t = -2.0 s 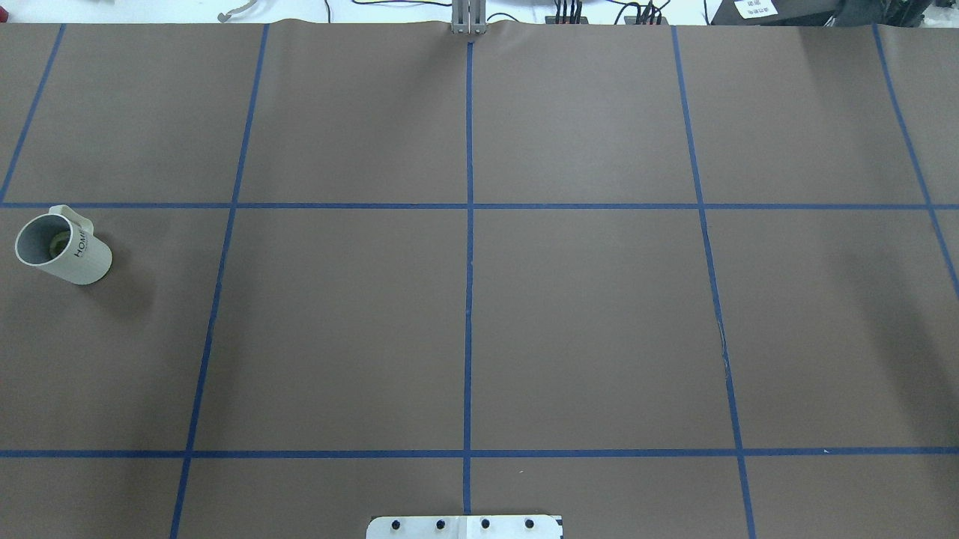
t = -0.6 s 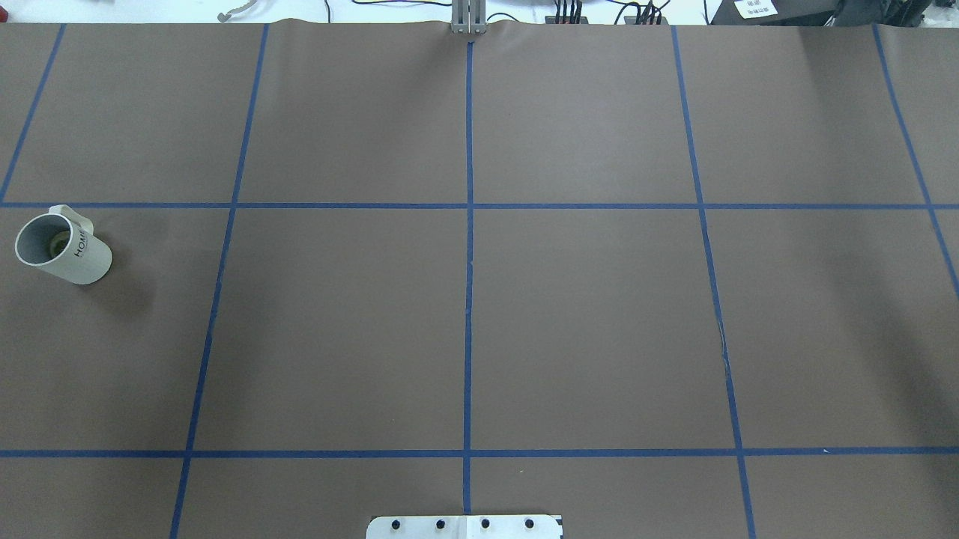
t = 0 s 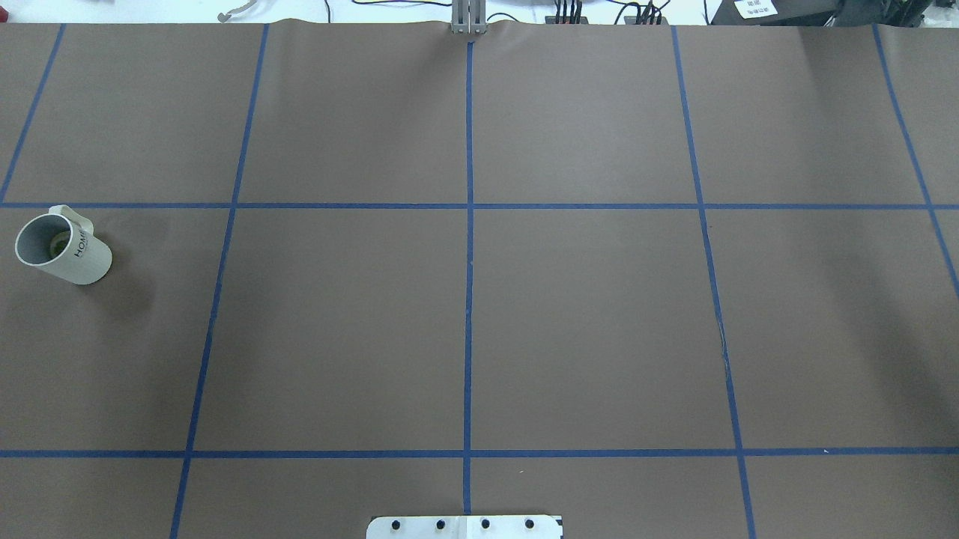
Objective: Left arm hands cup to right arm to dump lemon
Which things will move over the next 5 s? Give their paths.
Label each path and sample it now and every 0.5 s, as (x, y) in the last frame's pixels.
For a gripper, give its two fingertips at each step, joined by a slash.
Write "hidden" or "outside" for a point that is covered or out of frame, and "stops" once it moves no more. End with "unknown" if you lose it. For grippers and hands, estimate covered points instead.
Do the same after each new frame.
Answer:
white mug: (64, 247) (64, 247) (64, 247) (64, 247) (64, 247) (71, 251) (79, 249) (160, 172) (244, 92) (323, 79) (401, 78)
yellow-green lemon: (61, 246) (61, 246) (61, 246) (61, 246) (61, 246) hidden hidden hidden hidden hidden (427, 73)
robot's left gripper: outside outside outside/(17, 218) outside/(40, 240) (12, 245)/(60, 249) (43, 249)/(46, 249) (64, 227)/(67, 227) (124, 141)/(126, 140) (205, 94)/(208, 93) (282, 85)/(285, 84) (364, 85)/(367, 83)
robot's right gripper: outside (914, 186)/outside (838, 184)/(889, 167) (817, 177)/(869, 161) (816, 178)/(868, 161) (816, 177)/(867, 160) (793, 153)/(841, 132) (755, 123)/(800, 95) (675, 76)/(730, 42) (560, 130)/(610, 84) (477, 163)/(529, 114)

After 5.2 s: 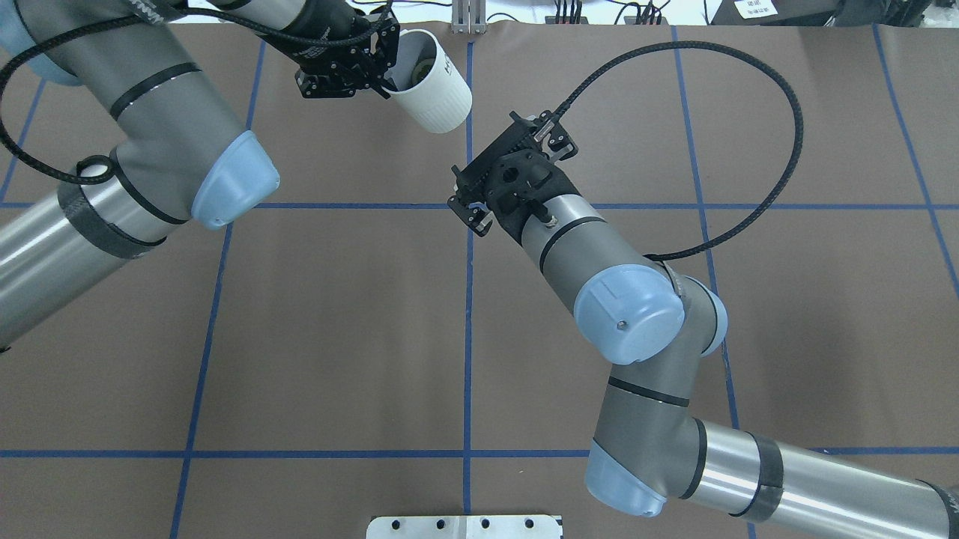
white mug: (429, 81) (450, 90) (458, 97) (467, 108) (478, 121) (479, 122) (477, 126) (477, 128) (478, 129) (484, 131) (496, 136)
yellow-green lemon: (427, 73) (447, 85) (454, 92) (463, 102) (475, 115) (477, 118) (476, 120) (477, 122) (478, 124) (484, 130) (496, 140)
robot's left gripper: (388, 90)/(391, 88) (414, 101)/(416, 99) (418, 108)/(420, 106) (429, 120)/(432, 118) (439, 134)/(442, 132) (442, 138)/(445, 136) (438, 141)/(441, 139) (438, 142)/(441, 141) (441, 144)/(444, 143) (441, 146)/(444, 144) (409, 145)/(443, 124)
robot's right gripper: (459, 169)/(511, 120) (445, 171)/(498, 123) (453, 167)/(507, 120) (455, 166)/(509, 119) (455, 166)/(509, 119) (455, 165)/(509, 119) (456, 162)/(511, 116) (458, 161)/(513, 115) (459, 161)/(514, 115) (463, 162)/(513, 120) (481, 171)/(533, 139)

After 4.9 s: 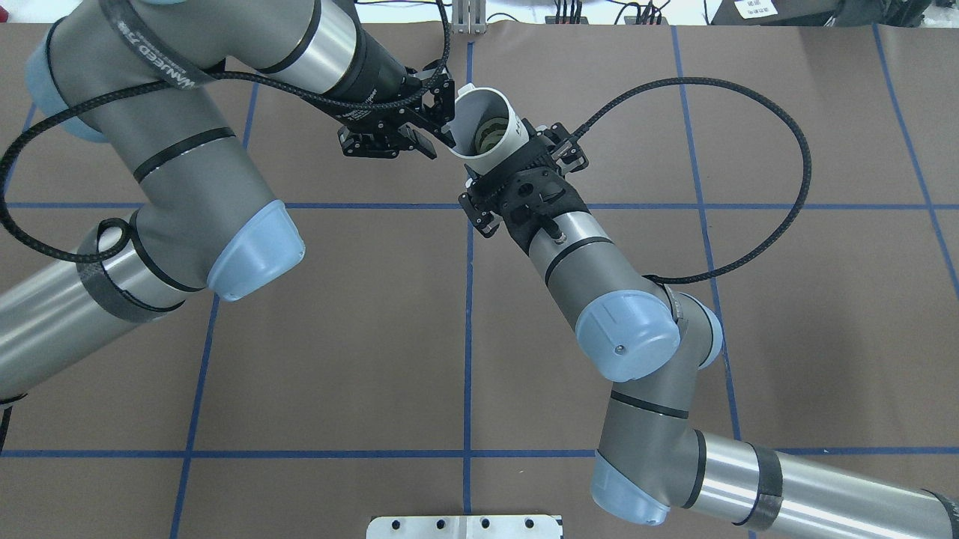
white mug: (491, 133) (517, 139) (572, 106) (627, 73) hidden hidden hidden hidden hidden hidden hidden
yellow-green lemon: (491, 136) (509, 150) hidden hidden hidden hidden hidden hidden hidden hidden hidden
robot's left gripper: (423, 149)/(449, 133) (298, 110)/(361, 78) (165, 105)/(228, 97) (10, 117)/(67, 133) outside outside outside outside outside stops
robot's right gripper: (478, 169)/(529, 135) (488, 175)/(540, 145) (515, 157)/(567, 131) (595, 110)/(650, 87) (722, 113)/(784, 103) (867, 168)/(926, 160) outside outside outside outside outside

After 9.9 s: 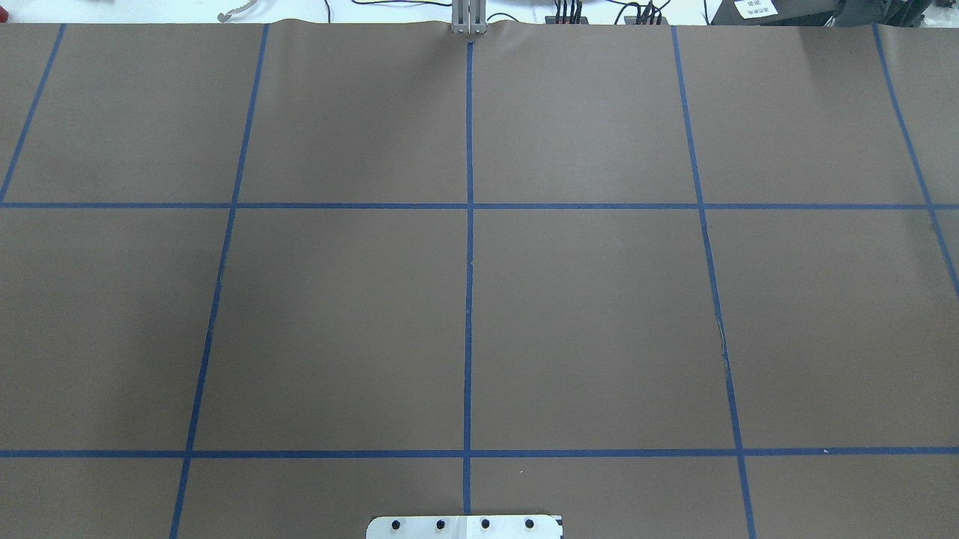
white mug: hidden hidden hidden (926, 95) (803, 90) (680, 85) (585, 84) (543, 95) (507, 102) (488, 97) (485, 95)
robot's left gripper: outside outside outside (35, 80)/(91, 85) (166, 71)/(225, 65) (259, 83)/(318, 63) (329, 82)/(388, 55) (381, 84)/(439, 54) (409, 85)/(465, 54) (425, 92)/(473, 66) (429, 95)/(476, 69)
robot's right gripper: outside outside outside (902, 121)/(951, 83) (795, 100)/(839, 64) (648, 113)/(692, 80) (561, 111)/(605, 79) (519, 120)/(565, 89) (491, 129)/(537, 98) (476, 126)/(523, 95) (475, 125)/(521, 94)

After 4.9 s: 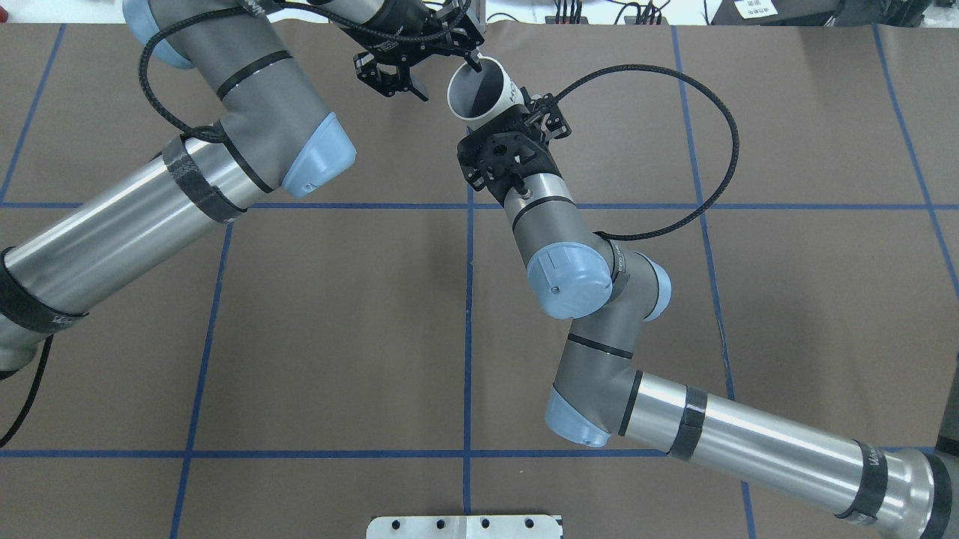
white mug: (485, 96) (485, 93) (487, 91) (487, 91) (490, 92) (492, 93) (492, 94) (488, 90) (460, 79) (413, 78) (340, 94)
robot's left gripper: (428, 94)/(476, 67) (436, 100)/(477, 78) (452, 105)/(473, 95) (458, 111)/(476, 102) (464, 108)/(467, 107) (462, 108)/(465, 107) (460, 108)/(463, 107) (455, 101)/(458, 100) (427, 88)/(429, 87) (380, 81)/(382, 80) (314, 102)/(317, 101)
robot's right gripper: (475, 126)/(521, 94) (474, 123)/(521, 92) (475, 121)/(522, 90) (475, 121)/(522, 90) (476, 122)/(523, 91) (479, 125)/(533, 92) (484, 143)/(540, 109) (489, 168)/(547, 133) (503, 155)/(565, 121) (531, 92)/(594, 66) (614, 54)/(676, 39)

